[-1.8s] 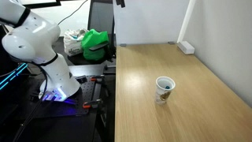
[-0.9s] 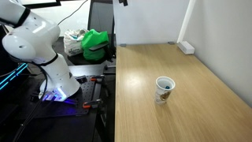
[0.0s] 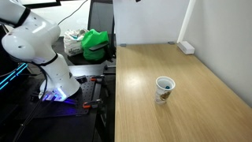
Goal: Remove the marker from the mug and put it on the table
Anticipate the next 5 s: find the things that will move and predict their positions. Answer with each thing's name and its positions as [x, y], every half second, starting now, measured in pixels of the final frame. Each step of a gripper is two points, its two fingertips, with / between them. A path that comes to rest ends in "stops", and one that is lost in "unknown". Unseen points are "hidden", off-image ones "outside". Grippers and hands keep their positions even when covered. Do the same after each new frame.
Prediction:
gripper: outside/[139, 1] [142, 7]/[146, 7] [146, 15]/[153, 13] [148, 20]/[156, 18] [149, 20]/[158, 17] [151, 21]/[164, 16] [151, 31]/[167, 21] [150, 39]/[167, 28] [147, 45]/[165, 36] [147, 46]/[165, 37] [147, 50]/[165, 41]

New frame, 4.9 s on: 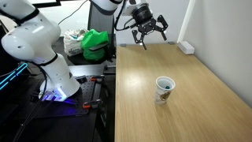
gripper: [147, 49]/[165, 40] [143, 57]/[161, 51] [144, 60]/[161, 56] [145, 63]/[164, 59] [149, 66]/[167, 62] [153, 69]/[172, 66] [154, 71]/[173, 68] [154, 70]/[172, 68] [155, 72]/[170, 70] [155, 74]/[168, 73] [154, 74]/[167, 74]

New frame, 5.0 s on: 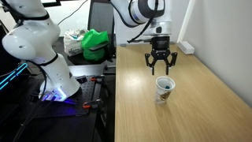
gripper: [154, 74]/[167, 74] [157, 77]/[170, 77] [160, 80]/[169, 79] [161, 81]/[170, 81] [162, 82]/[170, 82] [163, 83]/[171, 83] [164, 85]/[171, 85] [164, 87]/[172, 87] [165, 87]/[172, 88] [166, 88]/[170, 88] [166, 84]/[170, 84]

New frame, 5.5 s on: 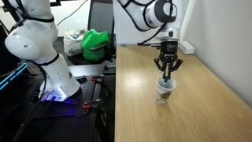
green and white marker: [164, 85] [164, 76] [164, 64] [163, 55] [160, 52] [155, 51] [152, 50] [151, 49] [151, 47] [148, 46] [145, 46]
gripper: [165, 79]/[169, 79] [165, 69]/[169, 69] [165, 55]/[169, 55] [162, 45]/[166, 44] [159, 45]/[162, 44] [154, 45]/[157, 44] [152, 43]/[155, 43] [152, 44]/[154, 43] [152, 42]/[154, 42] [150, 41]/[152, 41] [149, 41]/[150, 41]

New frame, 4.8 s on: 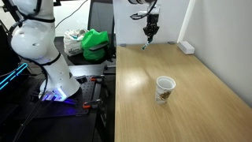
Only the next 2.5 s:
green and white marker: [146, 45] [144, 46] [143, 49] [144, 53] [146, 58] [148, 64]
gripper: [149, 41]/[151, 40] [147, 42]/[149, 42] [147, 45]/[148, 45] [150, 49]/[150, 48] [151, 51]/[152, 50] [151, 48]/[154, 47]

